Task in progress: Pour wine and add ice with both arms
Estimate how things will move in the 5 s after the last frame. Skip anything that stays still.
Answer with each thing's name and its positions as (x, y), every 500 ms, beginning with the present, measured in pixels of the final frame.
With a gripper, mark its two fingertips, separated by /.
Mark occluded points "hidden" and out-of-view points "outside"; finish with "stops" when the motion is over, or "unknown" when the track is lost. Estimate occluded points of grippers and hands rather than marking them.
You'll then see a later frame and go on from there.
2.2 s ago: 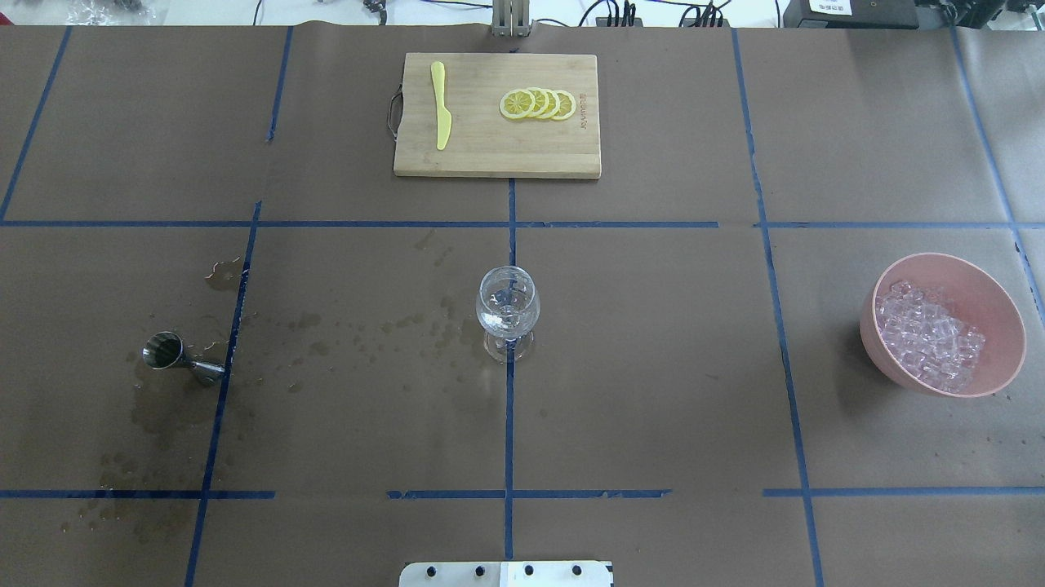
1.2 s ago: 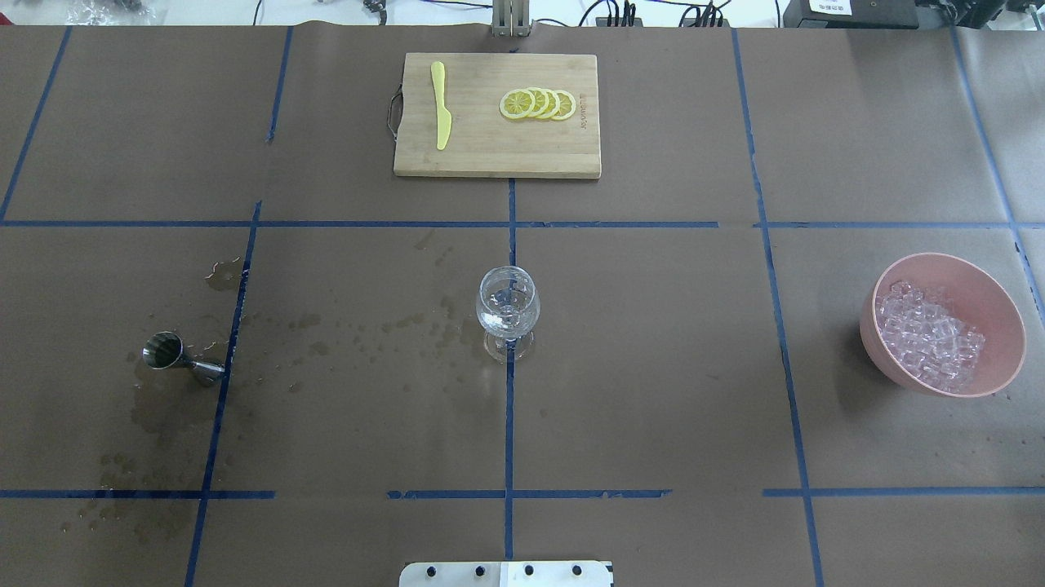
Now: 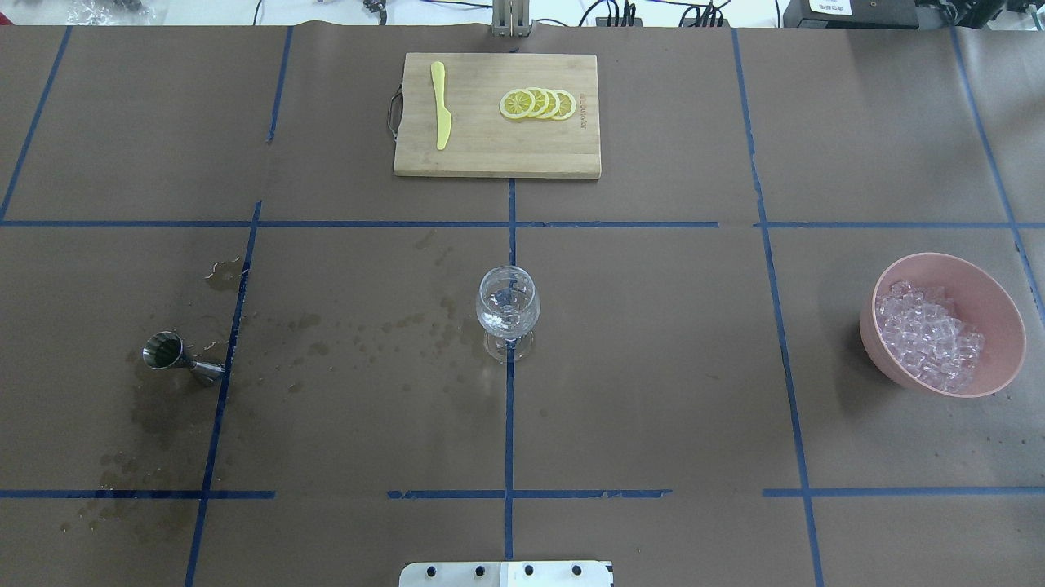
robot's left gripper: outside outside (2, 105)/(63, 135) (77, 186)/(137, 210) (129, 268)/(191, 287) (144, 322)/(206, 337) (150, 346)/(210, 361) (169, 353)/(220, 366) (179, 353)/(215, 362) (183, 354)/(215, 361) (194, 354)/(210, 357)

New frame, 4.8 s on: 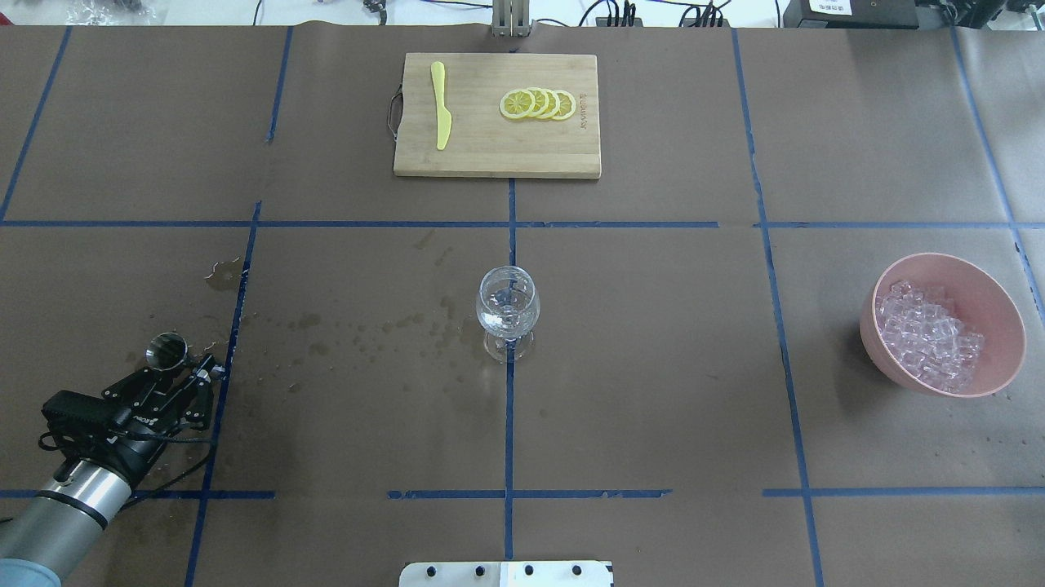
steel jigger: (185, 359) (186, 357) (196, 348) (207, 338) (229, 327) (297, 309) (364, 300) (414, 298) (437, 293) (445, 281) (450, 265)
robot's left gripper: (188, 354)/(215, 360) (195, 353)/(209, 356) (194, 346)/(208, 350) (198, 332)/(212, 338) (241, 316)/(255, 324) (305, 294)/(320, 304) (366, 282)/(381, 293) (412, 291)/(426, 302) (429, 280)/(442, 291) (431, 263)/(443, 275) (446, 248)/(456, 261)

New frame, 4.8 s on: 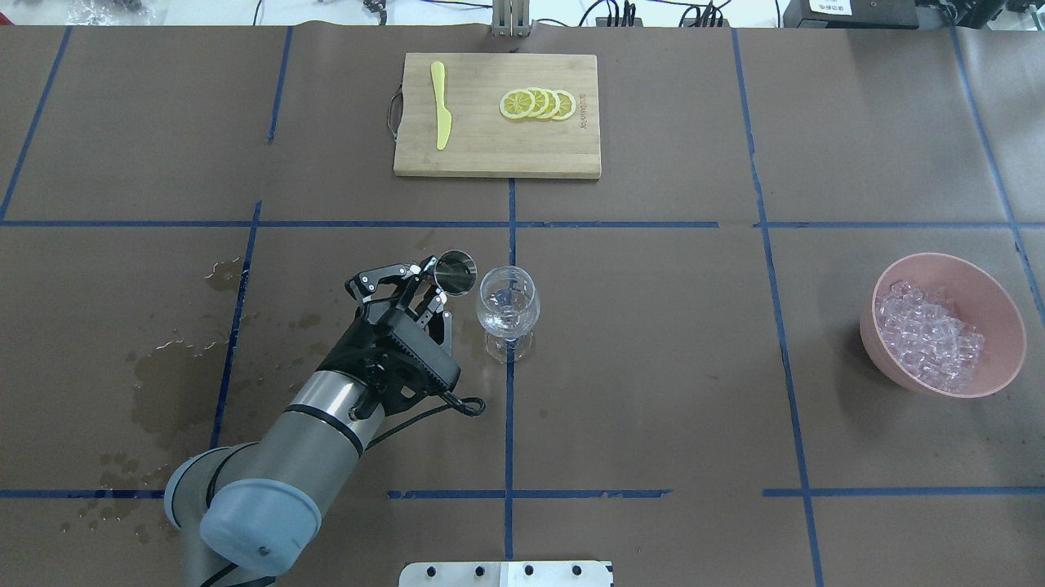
steel jigger: (447, 274) (452, 255) (448, 241) (439, 232) (440, 233) (445, 240) (455, 241) (458, 241) (458, 240) stops
robot's left gripper: (440, 254)/(451, 267) (444, 240)/(454, 253) (437, 220)/(446, 233) (433, 212)/(440, 225) (435, 211)/(441, 224) (440, 218)/(445, 231) (453, 222)/(456, 234) (455, 222)/(456, 234) (456, 222)/(457, 235) (461, 207)/(466, 221) (458, 205)/(466, 219)

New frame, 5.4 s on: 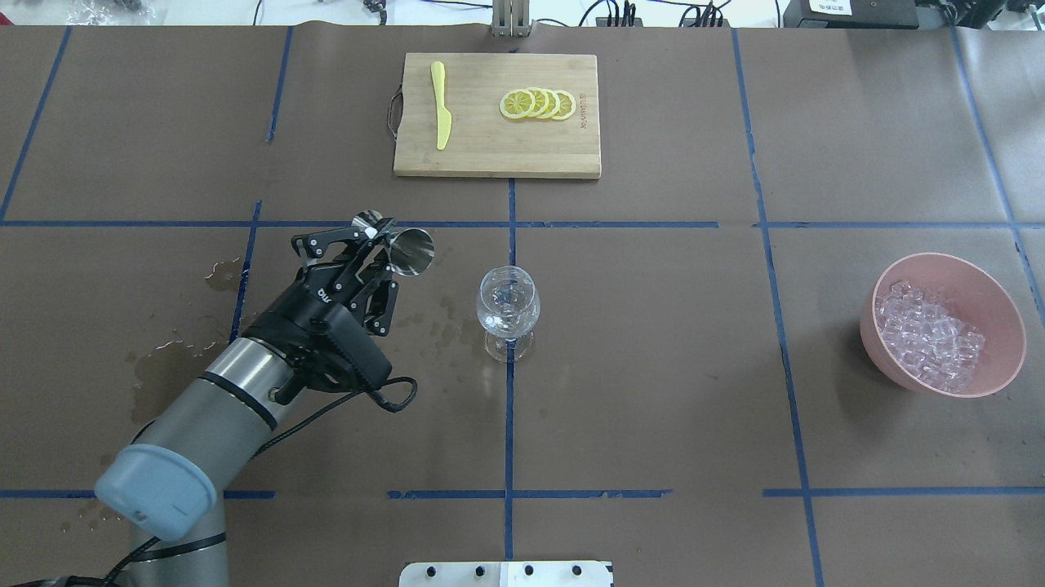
steel jigger: (395, 243) (330, 258) (199, 287) (179, 295) (162, 303) (165, 321) (171, 333) (179, 340) (186, 346) stops
robot's left gripper: (389, 221)/(399, 235) (265, 255)/(277, 269) (209, 279)/(221, 290) (192, 294)/(204, 302) (160, 297)/(173, 302) (174, 321)/(186, 326) (191, 338)/(203, 343) (198, 340)/(209, 346) stops

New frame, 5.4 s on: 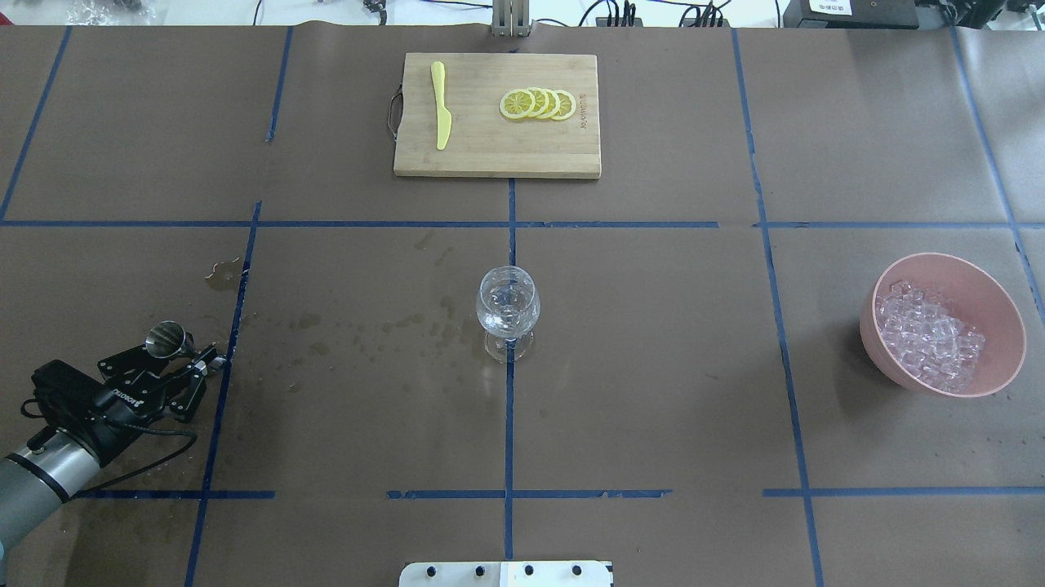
robot's left gripper: (195, 340)/(214, 350) (179, 332)/(215, 350) (141, 312)/(198, 334) (137, 292)/(196, 316) (125, 244)/(186, 278) (68, 155)/(131, 197) outside outside outside outside outside
robot's right gripper: outside outside outside outside outside outside outside outside outside outside (934, 303)/(997, 298)

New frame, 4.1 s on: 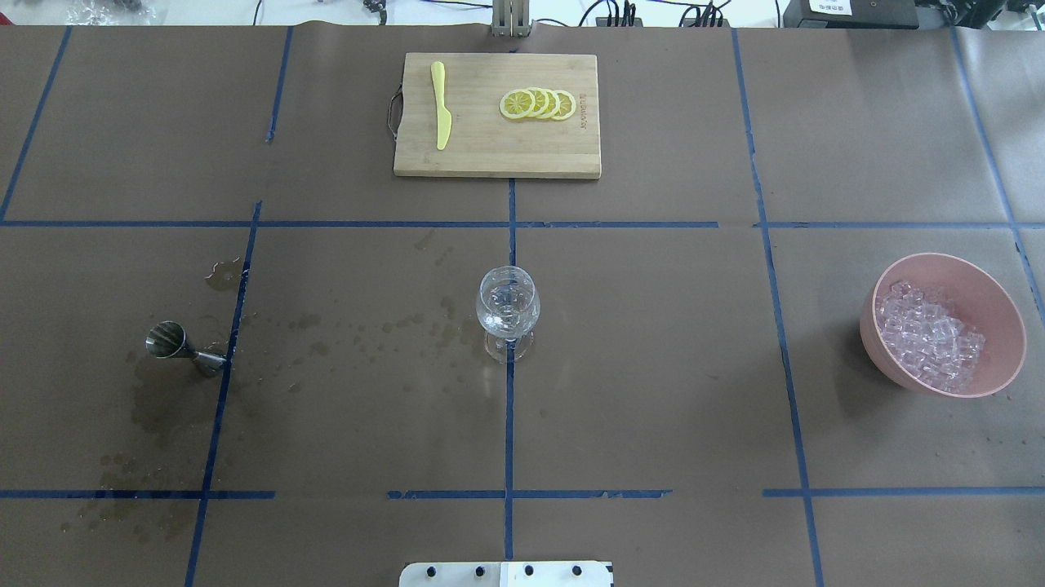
clear ice cube: (934, 334) (934, 334) (934, 334) (934, 334) (934, 334) (934, 334) (922, 329) (865, 276) (752, 267) (635, 262) (528, 279)
robot's right gripper: outside (1025, 271)/outside (926, 309)/(986, 303) (912, 326)/(957, 320) (921, 334)/(956, 329) (929, 335)/(949, 332) (920, 328)/(934, 326) (868, 282)/(883, 279) (783, 235)/(800, 232) (639, 254)/(658, 253) (543, 275)/(563, 276)

